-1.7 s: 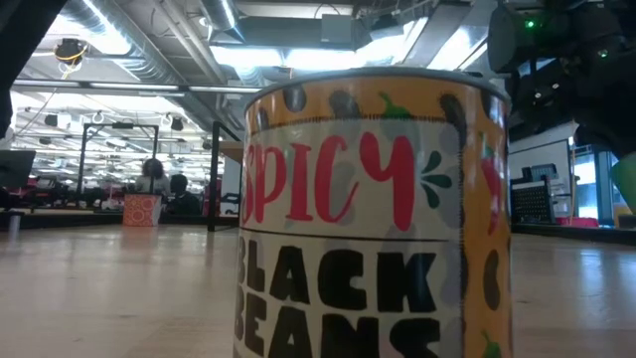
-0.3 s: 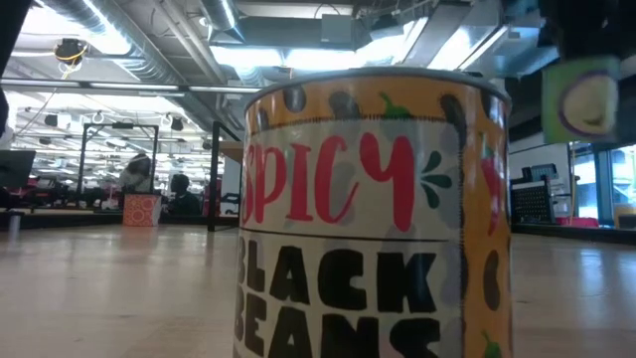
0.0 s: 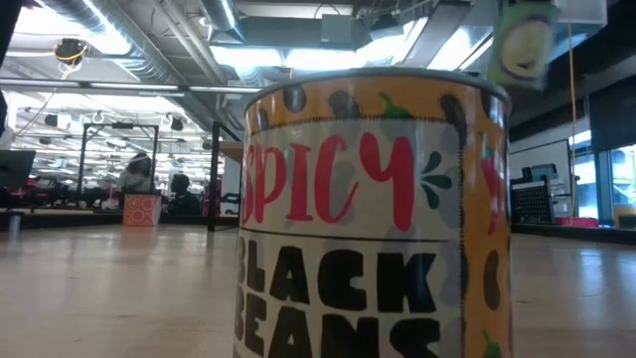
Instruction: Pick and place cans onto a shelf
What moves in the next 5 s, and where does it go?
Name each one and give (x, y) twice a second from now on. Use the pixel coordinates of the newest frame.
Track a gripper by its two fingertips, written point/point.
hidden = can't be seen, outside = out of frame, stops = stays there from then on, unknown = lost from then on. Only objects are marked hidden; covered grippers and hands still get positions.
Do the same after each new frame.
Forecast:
green can with vegetable slice label: (523, 47) (441, 36) hidden hidden hidden hidden hidden hidden hidden hidden hidden
robot's right gripper: (520, 43)/(520, 43) (444, 27)/(444, 27) (430, 75)/(430, 75) (424, 109)/(424, 109) (420, 120)/(421, 120) (422, 120)/(423, 120) (396, 65)/(397, 66) (394, 53)/(394, 54) (421, 97)/(421, 97) (424, 129)/(424, 129) (418, 132)/(418, 132)

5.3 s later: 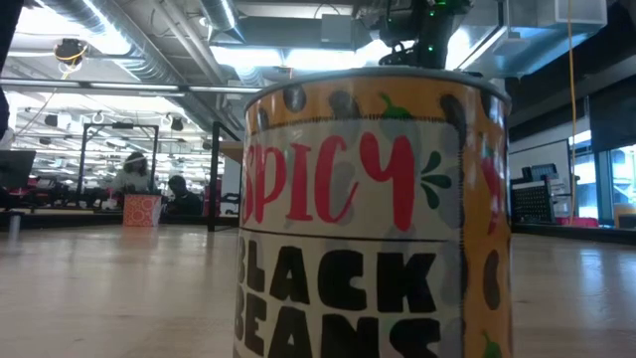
robot's left gripper: outside outside outside outside outside (361, 3)/outside (373, 75)/(381, 52) (370, 88)/(378, 58) (358, 145)/(366, 122) (333, 190)/(338, 177) (344, 186)/(345, 185)
robot's right gripper: (419, 132)/(419, 132) (427, 112)/(427, 112) (430, 32)/(430, 32) outside outside outside outside stops

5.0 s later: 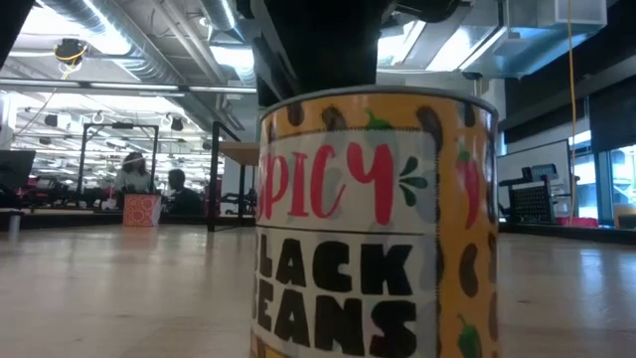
spicy black beans can: (376, 235) (477, 20) (369, 9) (304, 22) (305, 69) (309, 103) (315, 116) (320, 127) stops
robot's left gripper: (344, 186)/(345, 185) (412, 24)/(412, 24) outside (282, 5)/(282, 5) (292, 58)/(292, 58) (309, 104)/(309, 104) (316, 123)/(317, 123) (315, 122)/(316, 122) (320, 113)/(323, 112) (289, 56)/(292, 55) (242, 51)/(247, 50)

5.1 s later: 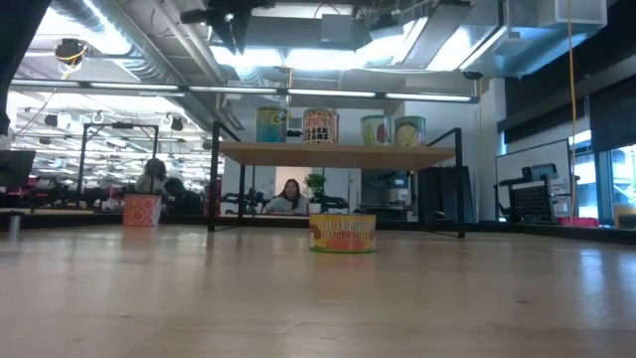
red-orange patterned can: (141, 210) (141, 210) (141, 210) (141, 210) (141, 210) (141, 210) (141, 210) (139, 210) (131, 210) (128, 200) (135, 174)
robot's left gripper: (239, 57)/(243, 56) (207, 105)/(212, 104) (164, 140)/(170, 141) (153, 165)/(158, 166) (147, 171)/(153, 172) (143, 175)/(147, 175) (145, 189)/(148, 190) (147, 190)/(151, 191) (134, 199)/(138, 201) (132, 199)/(132, 199) (140, 162)/(140, 162)

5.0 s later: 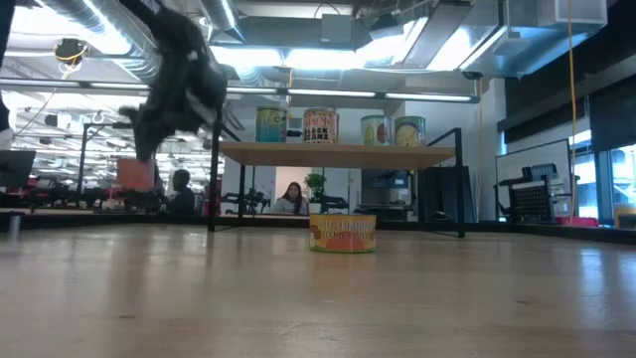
red-orange patterned can: (135, 174) (184, 138) (233, 101) (261, 85) (259, 99) (256, 114) (256, 123) stops
robot's left gripper: (140, 162)/(140, 162) (184, 77)/(184, 77) (235, 36)/(235, 36) (256, 87)/(256, 87) (250, 101)/(250, 101) (251, 103)/(251, 103) (254, 110)/(254, 109) (270, 75)/(271, 73) (287, 24)/(287, 17) (318, 55)/(318, 48) (272, 121)/(274, 116)

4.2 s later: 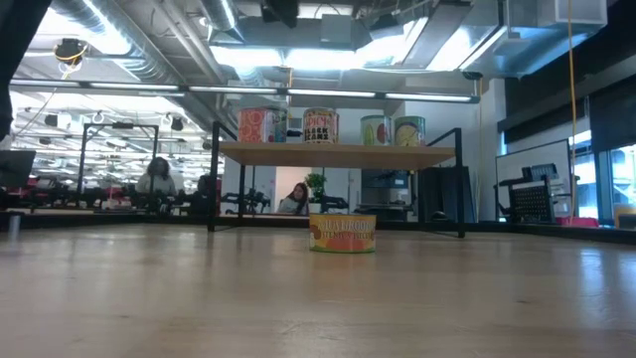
robot's left gripper: (293, 27)/(292, 19) (332, 90)/(334, 85) (234, 87)/(235, 81) (122, 51)/(122, 44) outside outside outside outside outside outside outside

